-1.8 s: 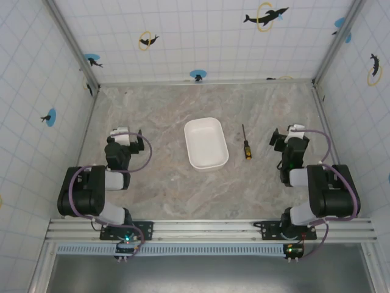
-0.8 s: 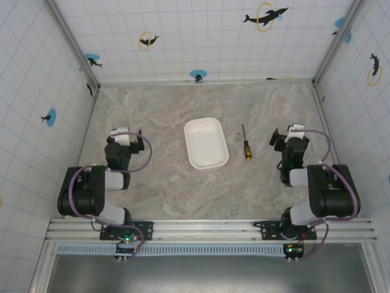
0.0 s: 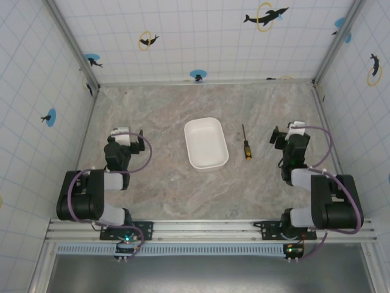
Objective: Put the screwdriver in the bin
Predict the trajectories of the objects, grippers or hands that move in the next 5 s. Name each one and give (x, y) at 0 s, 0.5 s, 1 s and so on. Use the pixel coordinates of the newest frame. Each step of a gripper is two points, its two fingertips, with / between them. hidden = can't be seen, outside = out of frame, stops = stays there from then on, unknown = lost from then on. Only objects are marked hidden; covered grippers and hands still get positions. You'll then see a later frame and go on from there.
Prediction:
black and yellow screwdriver: (246, 145) (246, 145) (246, 145) (246, 145) (246, 145) (248, 140) (229, 111) (220, 117) (214, 134) (209, 147) (208, 148)
robot's left gripper: (120, 131)/(141, 131) (121, 120)/(142, 121) (141, 127)/(159, 128) (145, 131)/(162, 131) (147, 133)/(164, 133) (149, 134)/(166, 135) stops
robot's right gripper: (277, 127)/(299, 131) (262, 118)/(284, 118) (237, 140)/(255, 139) (239, 147)/(254, 146) (242, 148)/(251, 148) (245, 148)/(249, 148) (233, 107)/(238, 108) (208, 131)/(214, 131) (208, 142)/(213, 142) (207, 149)/(212, 149) (206, 152)/(211, 151)

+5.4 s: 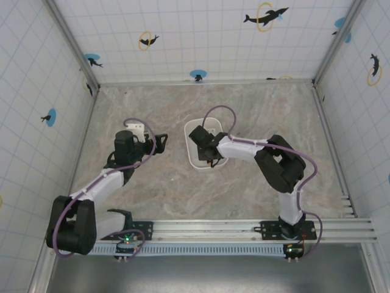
robot's left gripper: (149, 135)/(166, 136) (149, 136)/(166, 137) (149, 137)/(166, 138) (144, 132)/(162, 133) (126, 127)/(149, 129) (122, 132)/(144, 132) (121, 133)/(143, 133) (121, 132)/(143, 132) (118, 134)/(139, 133) stops
robot's right gripper: (206, 153)/(211, 152) (205, 152)/(212, 151) (202, 147)/(213, 145) (216, 130)/(231, 128) (261, 129)/(278, 130) (276, 130)/(294, 133) (278, 129)/(296, 132) (278, 129)/(297, 132) stops

